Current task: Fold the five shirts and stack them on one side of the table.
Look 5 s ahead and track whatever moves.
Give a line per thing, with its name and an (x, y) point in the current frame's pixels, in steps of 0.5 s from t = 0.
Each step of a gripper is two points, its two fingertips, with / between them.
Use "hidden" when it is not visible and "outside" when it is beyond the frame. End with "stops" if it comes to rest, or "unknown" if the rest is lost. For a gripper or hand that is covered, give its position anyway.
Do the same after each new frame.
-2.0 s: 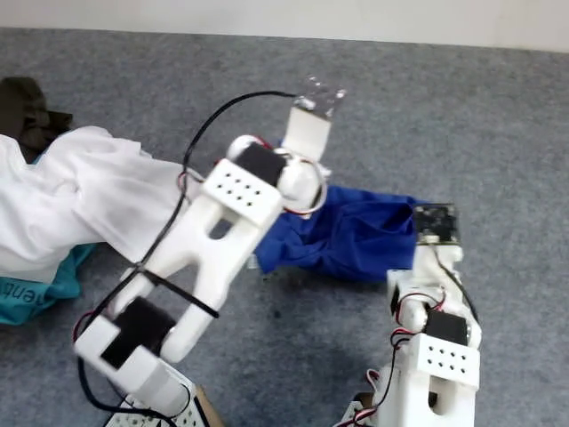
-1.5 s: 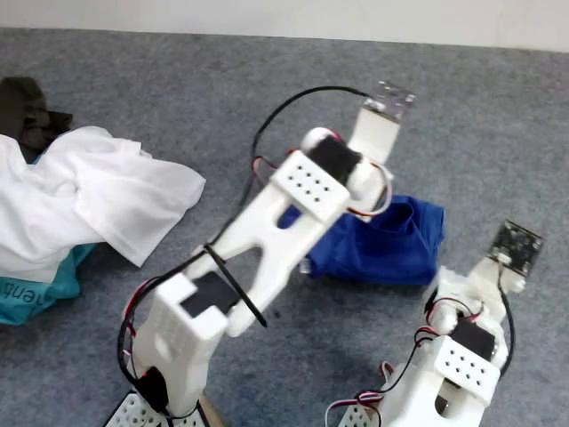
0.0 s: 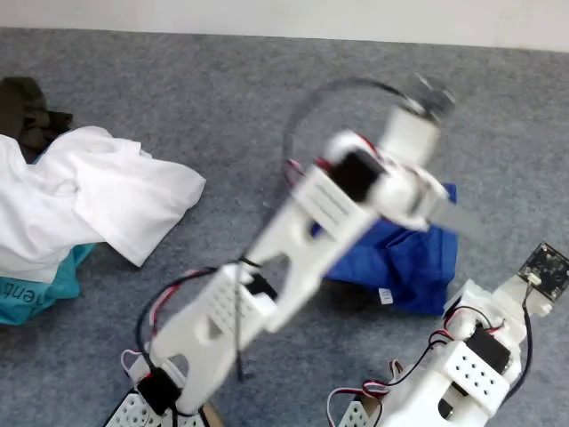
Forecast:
blue shirt: (388, 240) (387, 240) (387, 240) (386, 242) (385, 246) (383, 249) (382, 252) (380, 255) (377, 250) (374, 244) (371, 241)
left gripper: (400, 187)/(481, 231) (303, 167)/(368, 178) (300, 183)/(324, 196) (307, 186)/(322, 193) (313, 192)/(324, 196) (318, 191)/(329, 195) (324, 190)/(334, 193) (329, 189)/(339, 192) (313, 187)/(324, 191) (297, 186)/(309, 189) (287, 185)/(300, 189)
right gripper: (493, 286)/(486, 282) (457, 254)/(443, 252) (408, 235)/(380, 237) (376, 241)/(342, 249) (366, 257)/(336, 265) (382, 255)/(354, 260) (398, 254)/(373, 256) (413, 252)/(391, 251) (421, 246)/(401, 243) (429, 240)/(410, 236) (434, 233)/(414, 227)

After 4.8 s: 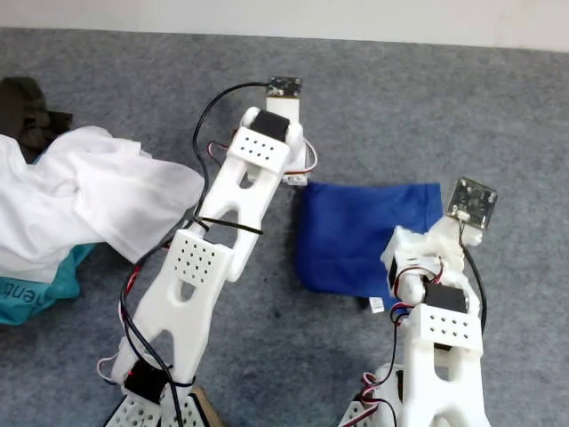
blue shirt: (372, 241) (371, 241) (376, 240) (388, 238) (400, 235) (442, 261) (504, 306) (553, 343) (551, 347) (552, 348) (555, 354)
left gripper: (287, 185)/(300, 189) (287, 185)/(300, 189) (286, 185)/(298, 189) (283, 186)/(294, 192) (280, 187)/(290, 194) stops
right gripper: (434, 237)/(416, 231) (435, 228)/(411, 221) (439, 223)/(414, 215) (448, 221)/(429, 215) (457, 219)/(445, 215) outside outside outside outside outside outside

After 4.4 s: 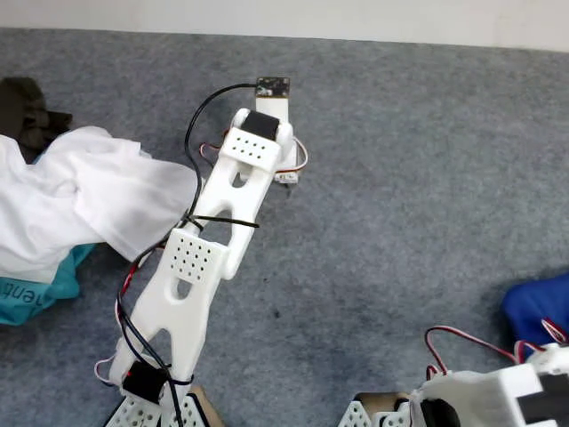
left gripper: (278, 189)/(289, 196) (278, 189)/(289, 196) (278, 189)/(289, 196) (278, 189)/(289, 196) (279, 189)/(290, 196) (205, 163)/(220, 168) (125, 154)/(156, 156) (75, 193)/(117, 193) (66, 211)/(109, 205) (81, 205)/(125, 196) (88, 208)/(134, 202)
right gripper: outside outside outside outside outside (502, 262)/(476, 252) (468, 238)/(433, 232) (416, 222)/(378, 226) (391, 226)/(354, 235) (384, 231)/(347, 242) (382, 233)/(344, 245)

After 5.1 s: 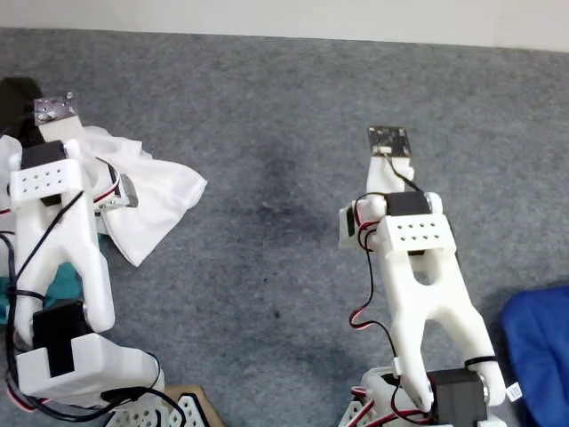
white shirt: (84, 201) (84, 198) (88, 196) (155, 188) (331, 137) (363, 141) (307, 174) (291, 178) stops
left gripper: (89, 208)/(136, 203) (99, 193)/(113, 191) (113, 185)/(121, 184) (213, 151)/(221, 151) (332, 76)/(342, 77) (349, 67)/(360, 69) (279, 109)/(297, 115) (264, 139)/(312, 158) (262, 134)/(292, 142) (250, 135)/(282, 142) (238, 135)/(271, 141)
right gripper: (381, 234)/(343, 246) (381, 234)/(343, 246) (381, 234)/(343, 246) (387, 235)/(348, 243) (406, 238)/(366, 234) stops

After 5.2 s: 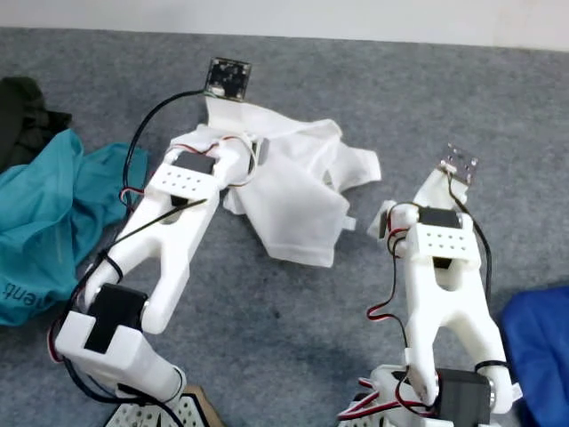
white shirt: (290, 178) (290, 178) (289, 176) (289, 173) (261, 159) (253, 175) (250, 181) stops
left gripper: (233, 135)/(267, 141) (235, 138)/(267, 141) (244, 127)/(264, 129) (255, 104)/(265, 105) (158, 46)/(168, 49) (133, 74)/(142, 75) (127, 95)/(136, 96) (120, 109)/(128, 110) (116, 115)/(125, 116) stops
right gripper: (409, 238)/(369, 232) (409, 238)/(369, 232) (409, 238)/(369, 232) (409, 238)/(369, 232) (409, 237)/(369, 230) (383, 233)/(344, 237) (326, 211)/(282, 219) (263, 185)/(212, 194) (232, 171)/(184, 181) (222, 165)/(185, 177) (240, 147)/(231, 147)

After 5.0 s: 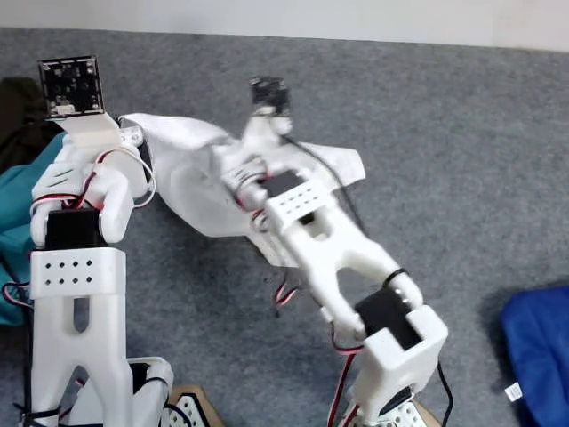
white shirt: (248, 181) (283, 156) (425, 160) (453, 194) (449, 208) stops
left gripper: (118, 118)/(127, 119) (176, 125)/(185, 126) (196, 136)/(206, 136) (216, 138)/(244, 149) (307, 149)/(357, 154) (358, 166)/(405, 174) (381, 176)/(418, 184) (386, 174)/(409, 180) (392, 174)/(417, 181) (395, 184)/(423, 194) (397, 185)/(417, 192)
right gripper: (240, 147)/(231, 147) (354, 72)/(344, 73) (563, 114)/(556, 109) (557, 129)/(550, 125) (554, 175)/(547, 170) (541, 194)/(534, 190) (528, 202)/(521, 198) (527, 203)/(520, 199) (524, 205)/(517, 201) (521, 207)/(514, 203) (520, 207)/(513, 204)

